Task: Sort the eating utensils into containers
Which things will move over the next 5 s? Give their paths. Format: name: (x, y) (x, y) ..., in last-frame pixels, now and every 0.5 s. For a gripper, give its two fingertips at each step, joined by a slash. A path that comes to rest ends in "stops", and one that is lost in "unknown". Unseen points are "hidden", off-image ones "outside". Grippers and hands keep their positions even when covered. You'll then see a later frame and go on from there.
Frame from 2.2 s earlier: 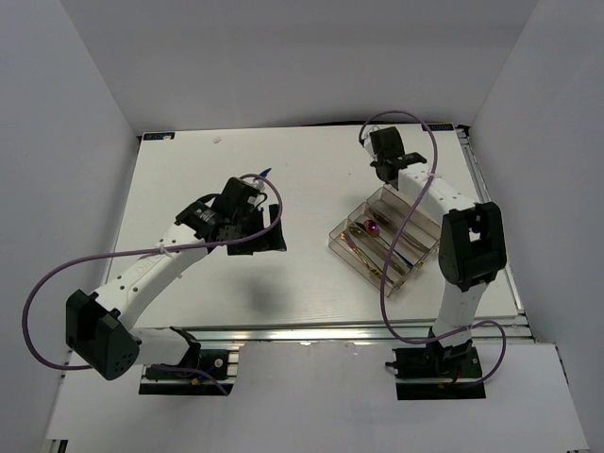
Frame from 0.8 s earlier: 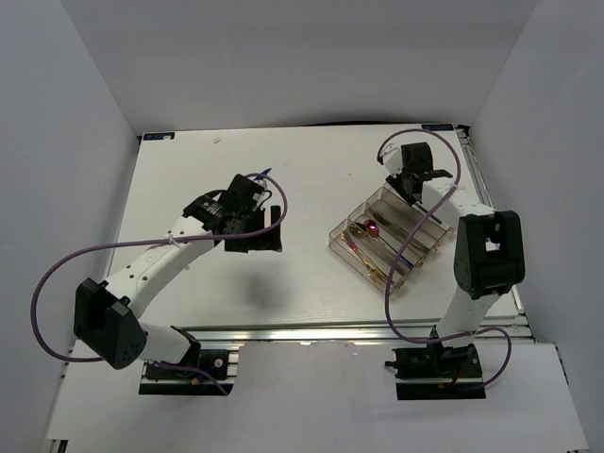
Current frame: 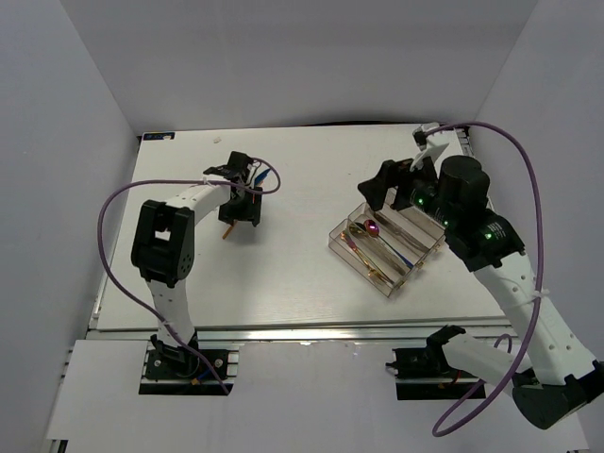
orange chopstick: (242, 210) (242, 210) (242, 210) (243, 210) (268, 230) (302, 225) (323, 218) (338, 209) (388, 199) (420, 199) (422, 203)
blue knife: (249, 190) (249, 190) (249, 190) (249, 190) (239, 188) stops
robot's left gripper: (233, 223)/(254, 224) (235, 224)/(255, 225) (234, 218)/(253, 219) (237, 219)/(250, 220) (262, 234)/(262, 234) (305, 235)/(305, 235) (326, 224)/(326, 224) (326, 224)/(337, 219) (272, 229)/(300, 222) (256, 249)/(286, 244) (250, 253)/(280, 249)
robot's right gripper: (360, 184)/(389, 176) (360, 200)/(389, 191) (353, 204)/(380, 194) (351, 200)/(378, 191) (339, 214)/(361, 212) (338, 221)/(359, 230) (326, 199)/(341, 206) (323, 201)/(323, 201) (396, 160)/(397, 160) (416, 175)/(417, 175) (406, 187)/(416, 178)

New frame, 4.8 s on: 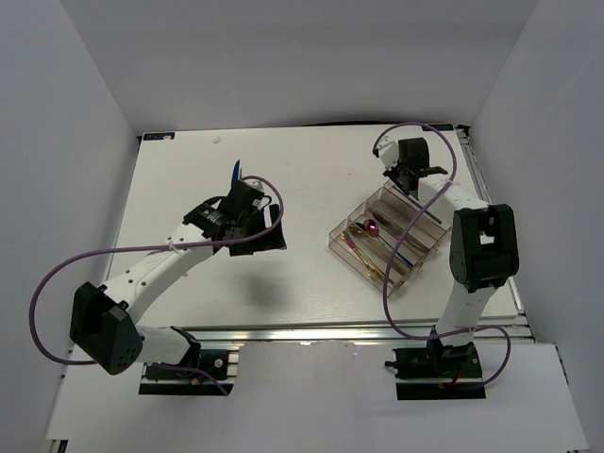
orange chopstick: (241, 193) (241, 193) hidden hidden hidden hidden (241, 193) (241, 193) (246, 191) (258, 202) (280, 207)
robot's left gripper: (254, 251)/(284, 246) (244, 251)/(275, 247) (221, 213)/(246, 209) (234, 219)/(249, 218) (239, 224)/(249, 223) (242, 220)/(253, 219) (244, 196)/(255, 195) (238, 202)/(249, 201) (242, 202)/(248, 202) (256, 215)/(256, 215) (286, 236)/(286, 236)
robot's right gripper: (411, 182)/(411, 181) (401, 193)/(422, 174) (364, 147)/(395, 136) (356, 220)/(384, 214) (359, 220)/(386, 213) (358, 221)/(385, 214) (356, 222)/(383, 216) (355, 223)/(382, 216) (352, 223)/(378, 217) (337, 203)/(357, 201) (338, 203)/(357, 213)

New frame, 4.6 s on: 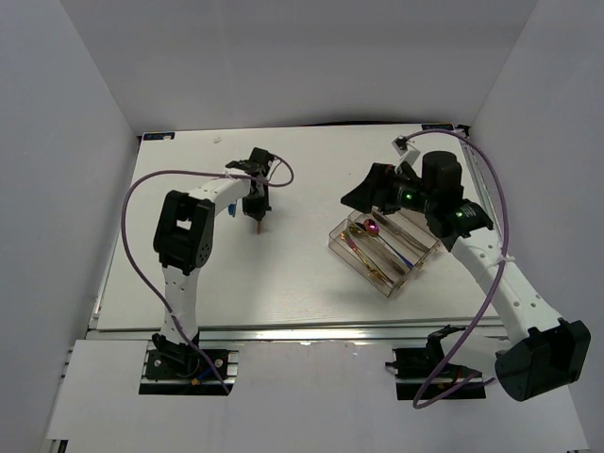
orange chopstick: (261, 206) (286, 208) (310, 208) (345, 173) (403, 181) (421, 196) (420, 204) (419, 206) (419, 206) hidden (419, 206)
robot's left gripper: (261, 219)/(261, 219) (290, 231)/(290, 231) (310, 220)/(310, 220) (293, 206)/(315, 197) (239, 240)/(268, 235) (232, 244)/(262, 241) (232, 244)/(262, 241) (222, 208)/(250, 203) (234, 200)/(250, 199) (234, 200)/(249, 200) (247, 203)/(247, 203)
robot's right gripper: (343, 198)/(362, 198) (332, 204)/(350, 213) (299, 205)/(318, 212) (339, 176)/(339, 177) (427, 181)/(428, 181) (423, 194)/(424, 193) (422, 202)/(434, 193) (402, 151)/(435, 142) (364, 221)/(388, 221) (363, 220)/(387, 219) (354, 213)/(377, 215)

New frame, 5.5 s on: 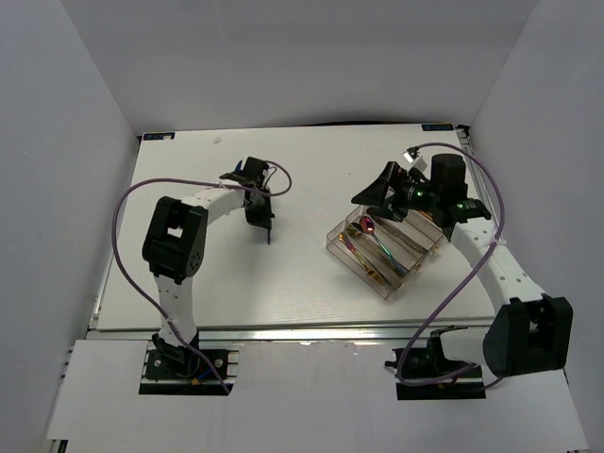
dark chopstick: hidden hidden hidden (416, 207) (416, 207) (416, 207) (410, 216) stops
dark chopstick: (269, 215) (300, 221) (310, 214) (346, 175) hidden hidden (411, 212) stops
clear divided utensil tray: (393, 237) (393, 237) (393, 237) (393, 237) (393, 237) (392, 237) (384, 244) stops
robot's left gripper: (270, 227)/(270, 227) (302, 231)/(302, 231) (311, 223)/(311, 223) (287, 214)/(311, 207) (231, 219)/(260, 211) (221, 230)/(252, 225) (215, 225)/(246, 219) (204, 206)/(233, 199) (221, 194)/(242, 191) (230, 205)/(239, 204) (230, 205)/(240, 204)
robot's right gripper: (352, 199)/(366, 210) (320, 212)/(340, 222) (298, 212)/(315, 218) (326, 178)/(327, 178) (413, 194)/(413, 193) (414, 187)/(414, 187) (407, 205)/(428, 187) (397, 152)/(427, 144) (355, 208)/(378, 211) (360, 198)/(384, 200) (358, 199)/(382, 201)

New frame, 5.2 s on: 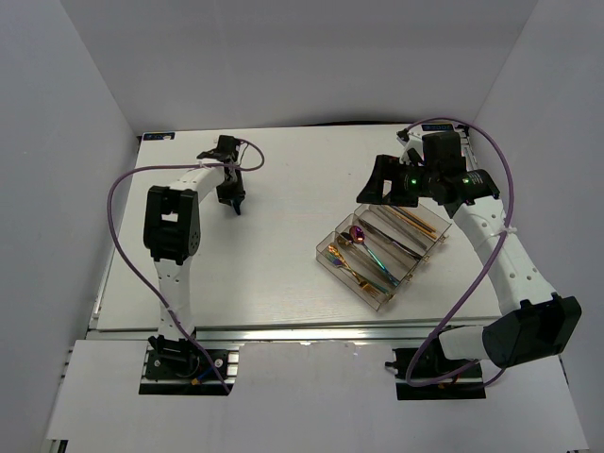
blue knife: (236, 187) (236, 189) (244, 210) (248, 218) (249, 219) (250, 221) (252, 226) (252, 223) (254, 224) (256, 227) (245, 231)
robot's left gripper: (232, 205)/(240, 204) (234, 207)/(238, 206) (238, 225)/(242, 224) (245, 237)/(250, 236) (244, 238)/(251, 237) (246, 239)/(250, 239) (246, 242)/(250, 242) (247, 243)/(251, 243) (249, 241)/(253, 241) (251, 248)/(255, 247) (254, 244)/(256, 243)
robot's right gripper: (358, 199)/(382, 201) (356, 199)/(379, 202) (345, 204)/(365, 211) (343, 202)/(362, 211) (342, 203)/(361, 212) (343, 204)/(362, 212) (339, 210)/(357, 218) (316, 205)/(333, 216) (291, 216)/(309, 229) (262, 225)/(279, 242) (245, 240)/(254, 252)

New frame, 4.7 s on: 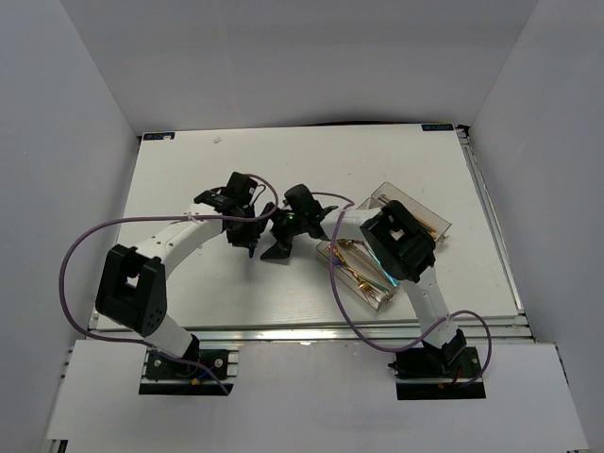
blue knife: (256, 226) (236, 235) (227, 240) (227, 240) hidden (253, 245) stops
robot's left gripper: (251, 245)/(255, 245) (249, 242)/(250, 242) (185, 220)/(216, 207) (203, 242)/(227, 237) (213, 256)/(235, 251) (275, 245)/(297, 236) (242, 257)/(264, 245) (239, 254)/(263, 244) (249, 233)/(271, 232) (252, 230)/(268, 233) (262, 230)/(264, 230)
robot's right gripper: (245, 238)/(261, 256) (252, 238)/(252, 238) (248, 220)/(274, 229) (275, 201)/(306, 206) (306, 217)/(337, 218) (314, 223)/(344, 223) (315, 214)/(345, 215) (305, 215)/(333, 215) (311, 221)/(339, 220) (326, 219)/(353, 217) (328, 217)/(355, 215)

